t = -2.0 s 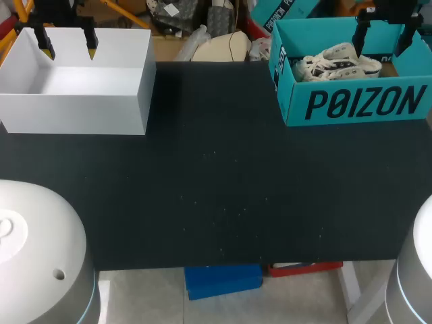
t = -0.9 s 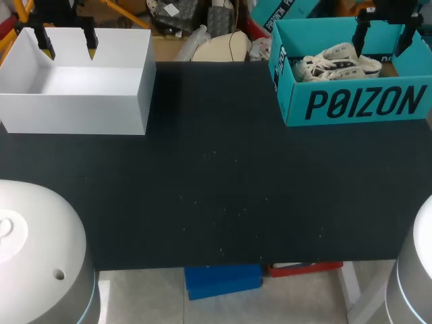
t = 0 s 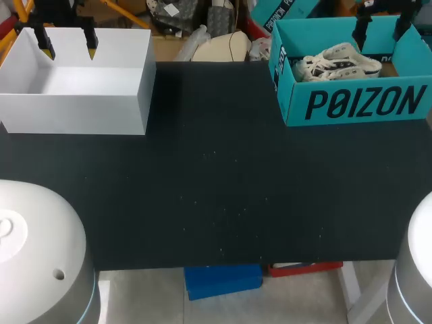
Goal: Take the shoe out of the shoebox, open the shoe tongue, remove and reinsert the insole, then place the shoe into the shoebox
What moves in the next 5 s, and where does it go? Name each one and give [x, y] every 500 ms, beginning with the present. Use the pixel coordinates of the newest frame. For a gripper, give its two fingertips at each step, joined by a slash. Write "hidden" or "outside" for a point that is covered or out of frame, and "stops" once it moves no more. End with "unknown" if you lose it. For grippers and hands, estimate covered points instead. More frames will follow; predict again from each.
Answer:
black and white canvas sneaker: [346, 83] [346, 83] [346, 83] [346, 83] [346, 83] [346, 83] [346, 83] [346, 83] [346, 83] [357, 73] [375, 51]
robot's right gripper: [359, 49]/[391, 40] [360, 57]/[381, 38] [367, 63]/[376, 39] [363, 57]/[365, 42] [355, 66]/[354, 55] [352, 76]/[351, 69] [350, 82]/[349, 75] [349, 88]/[348, 81] [349, 90]/[348, 86] [360, 73]/[360, 72] [387, 38]/[387, 38]

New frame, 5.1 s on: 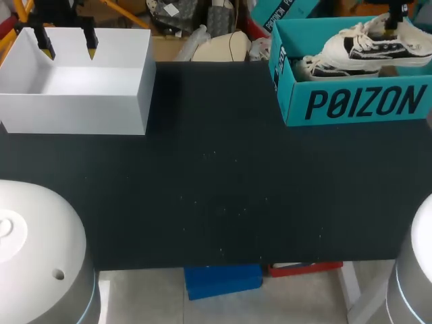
black and white canvas sneaker: [379, 46] [322, 45] [275, 89] [240, 133] [213, 168] [213, 173] stops
robot's right gripper: [386, 35]/[386, 34] [329, 33]/[329, 33] [261, 95]/[261, 95] [228, 138]/[228, 138] [218, 157]/[218, 156] [218, 164]/[219, 154] [216, 150]/[218, 123] [240, 139]/[239, 112] [247, 140]/[246, 113] [249, 142]/[247, 114] [263, 162]/[262, 134]

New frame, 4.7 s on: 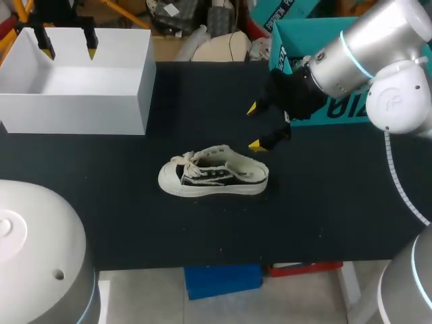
robot's left gripper: [55, 57]/[90, 58] [55, 57]/[90, 58] [55, 57]/[90, 58] [55, 57]/[90, 58] [55, 57]/[90, 58] [58, 56]/[94, 56] [117, 82]/[154, 82] [130, 96]/[167, 98] [153, 113]/[192, 118] [183, 141]/[219, 149] [203, 154]/[236, 163]
robot's right gripper: [250, 147]/[248, 119] [269, 169]/[267, 142] [261, 180]/[260, 154] [250, 189]/[249, 163] [244, 193]/[244, 168] stops

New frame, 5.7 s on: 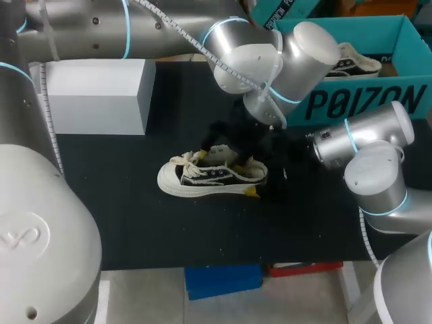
robot's left gripper: [203, 156]/[228, 167] [209, 165]/[212, 167] [210, 157]/[211, 157] [184, 149]/[191, 151] [149, 144]/[179, 154] [136, 151]/[169, 159] [138, 158]/[171, 167] [152, 136]/[187, 145] [181, 140]/[191, 145] [188, 144]/[188, 144] [205, 143]/[205, 143]

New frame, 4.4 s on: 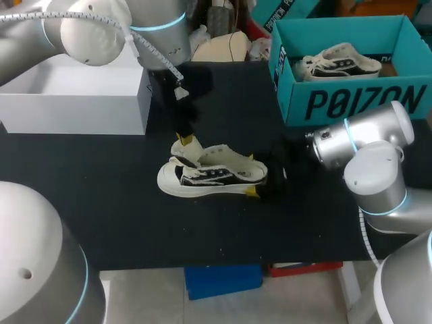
robot's left gripper: [188, 143]/[188, 143] [201, 142]/[201, 142] [212, 150]/[212, 150] [220, 158]/[220, 158] [221, 175]/[221, 175] [221, 186]/[221, 186] [223, 189]/[223, 189] [223, 190]/[223, 191] [220, 186]/[220, 191] [216, 179]/[216, 192] [214, 176]/[215, 188]

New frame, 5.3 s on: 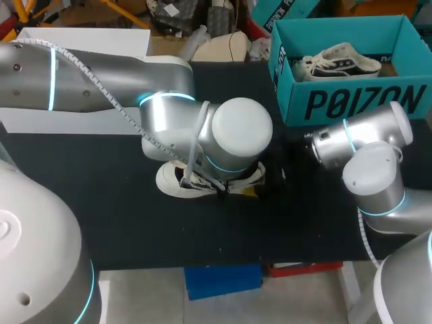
white insole with blue underside: [213, 178] [213, 176] [212, 174] [212, 171] [211, 168] [211, 170] [210, 173] stops
robot's left gripper: [211, 174]/[212, 184] [212, 182]/[212, 183] [211, 179]/[212, 180] [210, 175]/[210, 175] [211, 169]/[211, 170] [210, 175]/[211, 181] [211, 169]/[213, 186] [209, 185]/[209, 186] [212, 181]/[212, 182] [214, 179]/[214, 179] [214, 178]/[213, 186]

